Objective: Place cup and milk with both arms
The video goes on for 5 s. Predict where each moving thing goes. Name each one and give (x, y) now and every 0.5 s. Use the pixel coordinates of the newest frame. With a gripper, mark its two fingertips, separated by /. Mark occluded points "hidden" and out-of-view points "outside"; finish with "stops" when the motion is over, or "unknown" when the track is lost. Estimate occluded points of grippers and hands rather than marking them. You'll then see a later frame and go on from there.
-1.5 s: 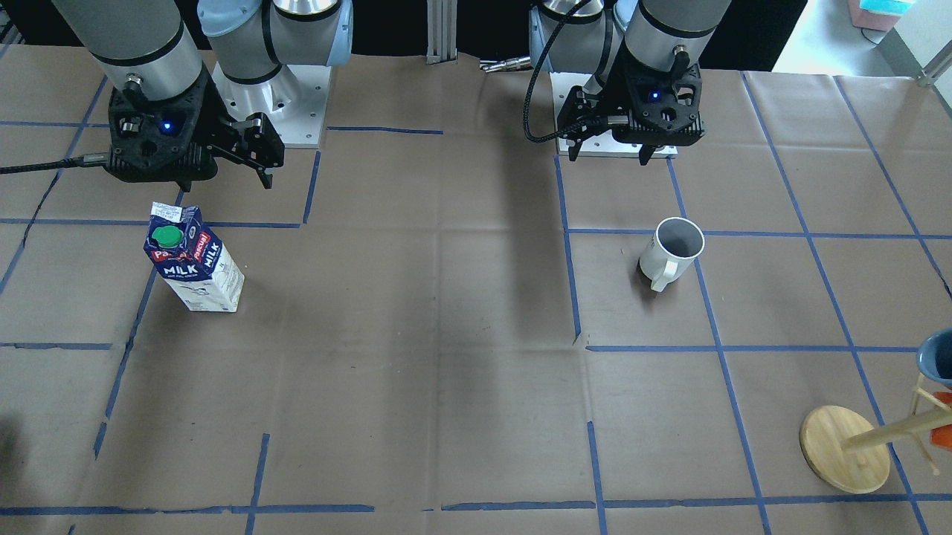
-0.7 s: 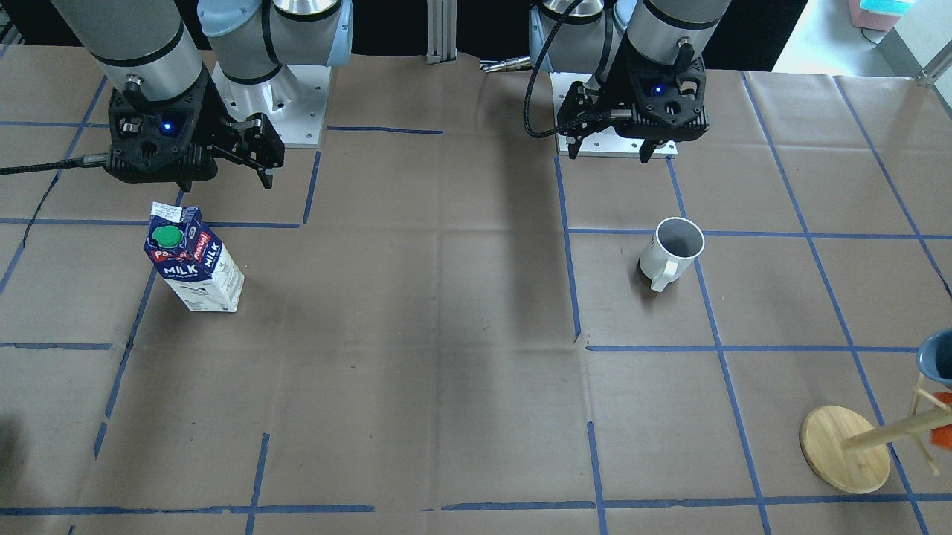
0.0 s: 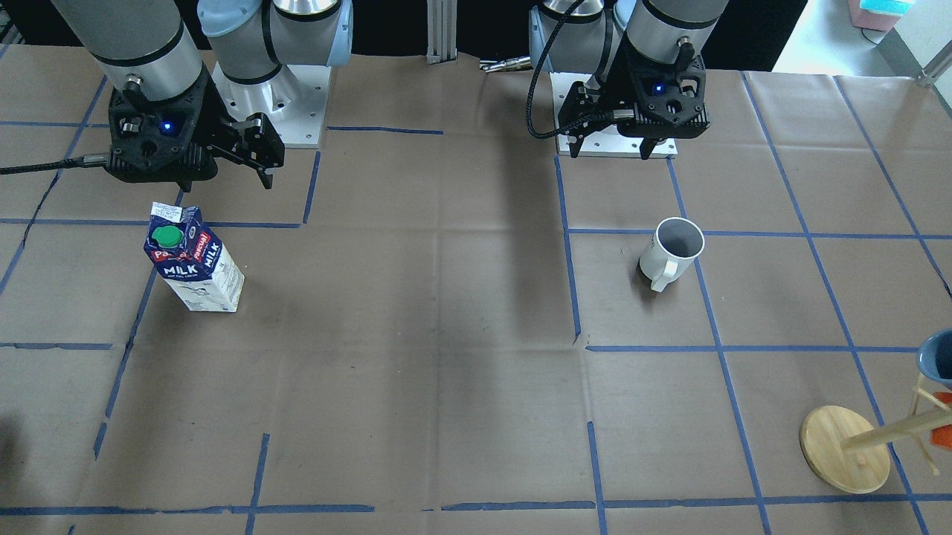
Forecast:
white mug: (671, 253) (671, 253) (671, 253) (671, 253) (671, 253) (671, 253) (671, 253) (670, 252) (667, 249) (642, 271) (583, 313)
robot's left gripper: (639, 157)/(576, 155) (639, 157)/(576, 154) (638, 156)/(576, 153) (661, 170)/(602, 163) (718, 213)/(665, 205) (732, 232)/(682, 229) (729, 239)/(680, 235) (716, 244)/(677, 241) (693, 244)/(691, 244) (675, 262)/(673, 262) (597, 307)/(594, 307)

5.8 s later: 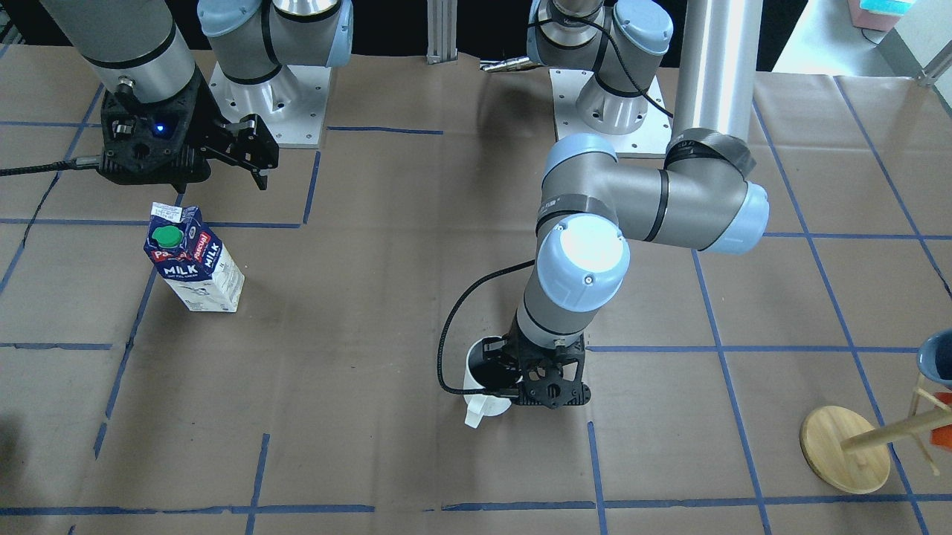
white mug: (489, 379) (482, 390) (475, 401) stops
robot's left gripper: (514, 377)/(512, 377) (500, 393)/(498, 393) (498, 394)/(495, 394) (509, 387)/(491, 390) (553, 368)/(496, 375) (591, 278)/(526, 277) (652, 174)/(586, 172) (654, 131)/(590, 123) (652, 126)/(590, 119) (661, 117)/(598, 110) (662, 115)/(600, 108)
robot's right gripper: (264, 186)/(190, 188) (264, 186)/(190, 188) (263, 186)/(188, 188) (259, 187)/(184, 188) (208, 174)/(136, 170) (164, 179)/(93, 175) (173, 222)/(106, 220) (201, 249)/(138, 249) (213, 243)/(153, 242) (205, 243)/(161, 241) (188, 244)/(162, 243)

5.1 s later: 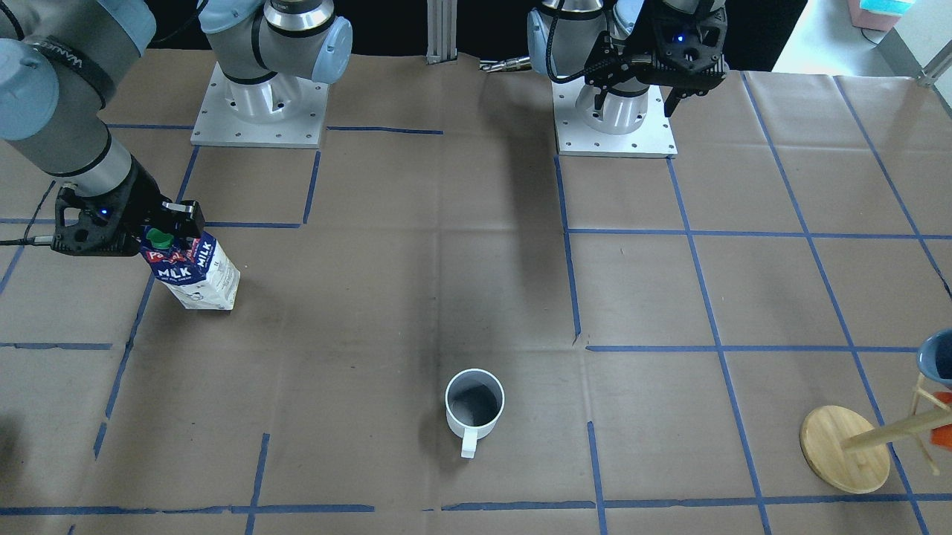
blue and white milk carton: (192, 262) (199, 288) (205, 315) (257, 344) (348, 375) (408, 395) stops
robot's right gripper: (184, 244)/(158, 243) (157, 248)/(127, 248) (224, 311)/(191, 312) (370, 373)/(339, 371) (417, 381)/(388, 380) (427, 383)/(386, 380) (415, 335)/(342, 334) (322, 238)/(244, 236) (259, 162)/(184, 156) stops

